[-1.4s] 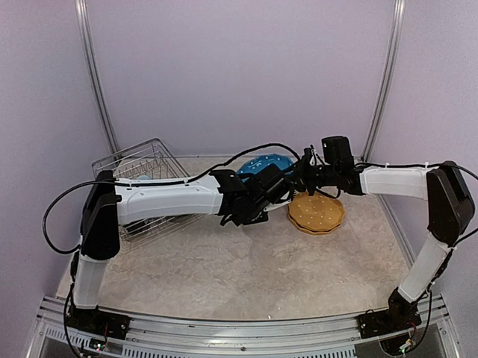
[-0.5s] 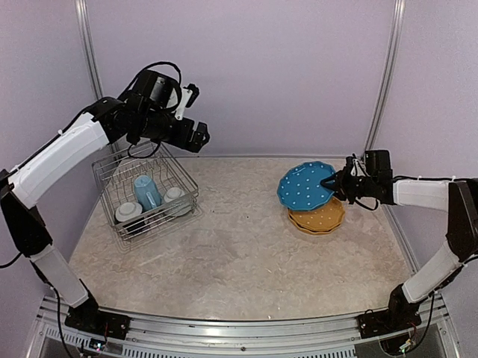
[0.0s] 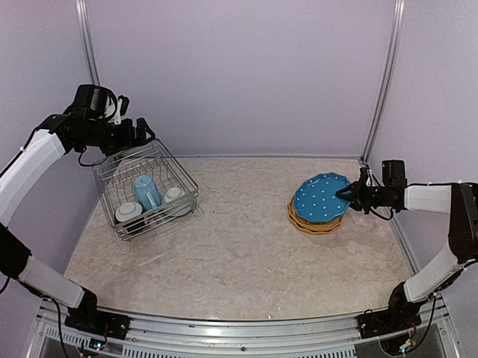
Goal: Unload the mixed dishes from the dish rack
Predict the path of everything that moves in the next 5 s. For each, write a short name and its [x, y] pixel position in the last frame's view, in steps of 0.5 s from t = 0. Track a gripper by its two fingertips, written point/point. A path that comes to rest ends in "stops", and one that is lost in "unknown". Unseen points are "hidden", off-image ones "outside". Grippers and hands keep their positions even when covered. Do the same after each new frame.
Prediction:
blue polka dot plate: [322, 198] [320, 201] [318, 204] stops
light blue mug: [148, 194] [148, 194] [148, 194] [148, 194] [148, 194] [148, 194] [148, 194] [148, 194] [145, 187] [156, 175] [178, 169]
robot's left gripper: [129, 144]/[154, 136] [119, 145]/[144, 135] [119, 146]/[144, 135] [122, 150]/[146, 139] [127, 162]/[152, 151] [128, 178]/[154, 168] [131, 190]/[154, 182] [135, 191]/[155, 184] [133, 186]/[153, 178] [135, 169]/[153, 158] [163, 164]/[177, 152]
robot's right gripper: [337, 193]/[340, 197] [338, 199]/[340, 203] [332, 198]/[334, 202] [329, 206]/[337, 214] [330, 205]/[347, 216] [335, 202]/[354, 212] [336, 196]/[357, 205] [334, 195]/[357, 203] [330, 189]/[354, 197] [308, 182]/[332, 189] [240, 162]/[258, 173]

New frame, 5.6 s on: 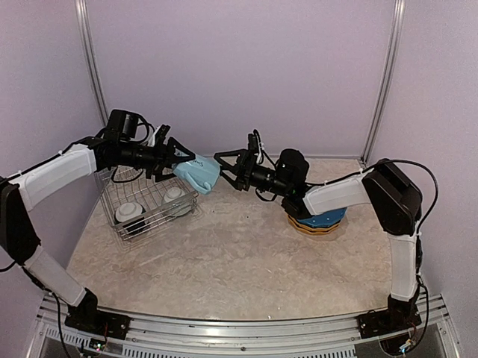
light blue mug: [197, 172] [202, 172] [208, 172] [224, 185] [283, 182] [327, 188] [352, 203] [369, 212] [367, 209] [365, 207] [364, 205]
robot's left gripper: [183, 171]/[194, 157] [187, 172]/[197, 159] [191, 169]/[199, 156] [177, 167]/[192, 152] [166, 165]/[187, 153] [164, 166]/[187, 156] [164, 165]/[189, 158] [166, 169]/[192, 164] [165, 170]/[192, 167] [159, 175]/[186, 171] [160, 190]/[184, 187]
robot's right gripper: [215, 157]/[218, 170] [215, 161]/[214, 170] [219, 164]/[219, 165] [233, 177]/[233, 178] [273, 177]/[274, 177] [351, 177]/[353, 177] [370, 199]/[371, 199] [363, 206]/[364, 207] [357, 203]/[365, 203] [354, 193]/[373, 194] [355, 179]/[379, 181]

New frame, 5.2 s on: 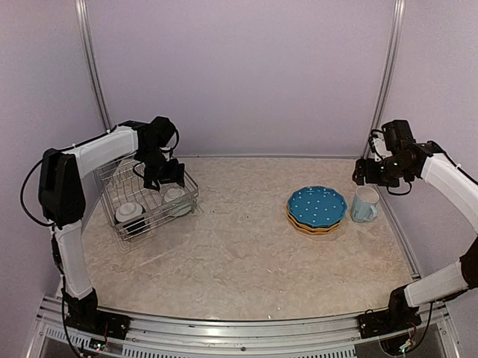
pale green bowl: [177, 202] [177, 202] [176, 202] [175, 202] [169, 193] [168, 181] [180, 174] [194, 173] [200, 171] [205, 170] [228, 181]
robot's left gripper: [160, 189]/[183, 186] [161, 192]/[184, 189] [165, 195]/[182, 193] [167, 194]/[180, 193] [158, 184]/[171, 182] [155, 174]/[168, 171] [165, 167]/[176, 161] [180, 168]/[190, 162] [186, 166]/[194, 160] [191, 164]/[199, 158] [183, 165]/[200, 156]
robot's right gripper: [353, 177]/[377, 179] [350, 176]/[374, 178] [349, 175]/[373, 177] [346, 175]/[371, 177] [333, 171]/[358, 173] [286, 166]/[311, 168] [227, 158]/[247, 166] [205, 154]/[216, 166] [205, 152]/[208, 163] [206, 160]/[206, 161] [220, 169]/[221, 170]

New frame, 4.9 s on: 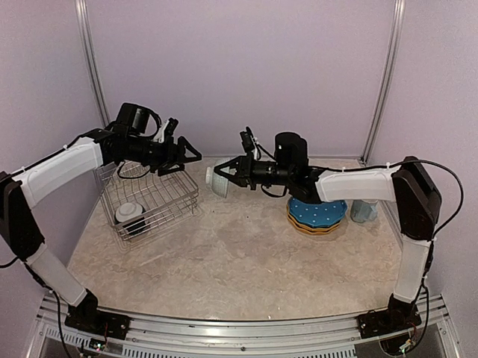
pale green bowl: [220, 178] [293, 199] [345, 219] [370, 232] [367, 235] [363, 238] stops
robot's left gripper: [185, 167]/[201, 157] [171, 159]/[191, 150] [167, 160]/[188, 151] [165, 160]/[186, 151] [164, 160]/[185, 151] [162, 160]/[184, 151] [160, 159]/[183, 151] [156, 161]/[181, 153] [133, 184]/[159, 176] [111, 209]/[138, 199] [117, 214]/[143, 205]
robot's right gripper: [216, 170]/[217, 171] [273, 198]/[274, 198] [335, 218]/[336, 218] [351, 228]/[353, 228] [349, 235]/[350, 235] [346, 238]/[350, 238] [341, 234]/[355, 234] [334, 218]/[361, 219] [336, 199]/[364, 203] [331, 198]/[359, 202] [332, 199]/[359, 203]

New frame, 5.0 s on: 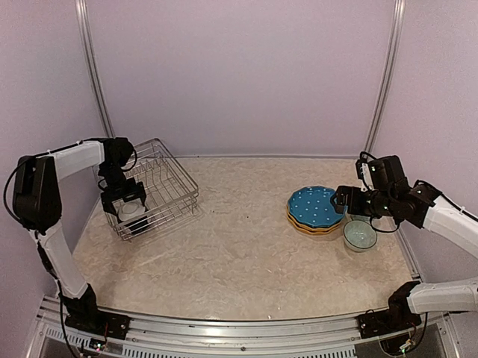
dark and white bowl: [133, 218] [134, 216] [138, 213] [148, 208] [155, 203] [155, 202] [161, 197] [182, 189] stops
robot's left gripper: [118, 214]/[144, 205] [138, 197]/[164, 187] [122, 207]/[146, 193] [125, 214]/[149, 201] [139, 209]/[160, 192] [139, 208]/[157, 189] [138, 205]/[155, 187] [144, 203]/[157, 187] [153, 192]/[170, 174] [159, 201]/[172, 189] [168, 200]/[172, 196]
robot's right gripper: [332, 199]/[359, 203] [331, 200]/[358, 204] [329, 202]/[356, 206] [330, 201]/[356, 205] [330, 203]/[356, 208] [327, 205]/[353, 209] stops

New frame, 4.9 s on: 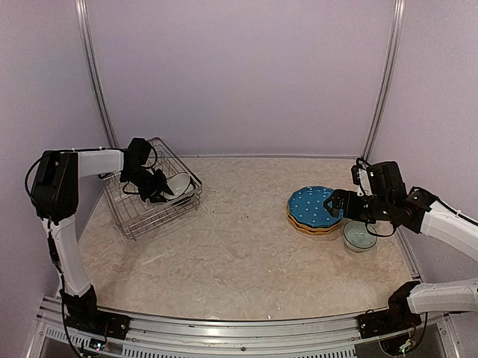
dark and white bowl: [180, 189] [180, 189] [180, 179] [187, 170] [220, 194] [239, 205] [241, 208] [262, 208] [308, 205] [353, 205] [363, 223]
robot's left gripper: [167, 200]/[173, 195] [170, 200]/[170, 200] [161, 189]/[161, 189] [171, 177]/[172, 177] [205, 195]/[206, 195] [223, 202]/[224, 202] [224, 207]/[225, 207] [219, 205]/[231, 207] [206, 190]/[235, 191] [195, 178]/[226, 176] [190, 175]/[220, 172]
robot's right gripper: [325, 203]/[351, 209] [326, 203]/[351, 208] [327, 202]/[352, 208] [301, 194]/[329, 196] [258, 200]/[287, 196] [255, 199]/[275, 196] [255, 202]/[264, 201] [259, 204]/[261, 204] [294, 207]/[296, 206] [370, 207]/[371, 207] [379, 227]/[380, 227]

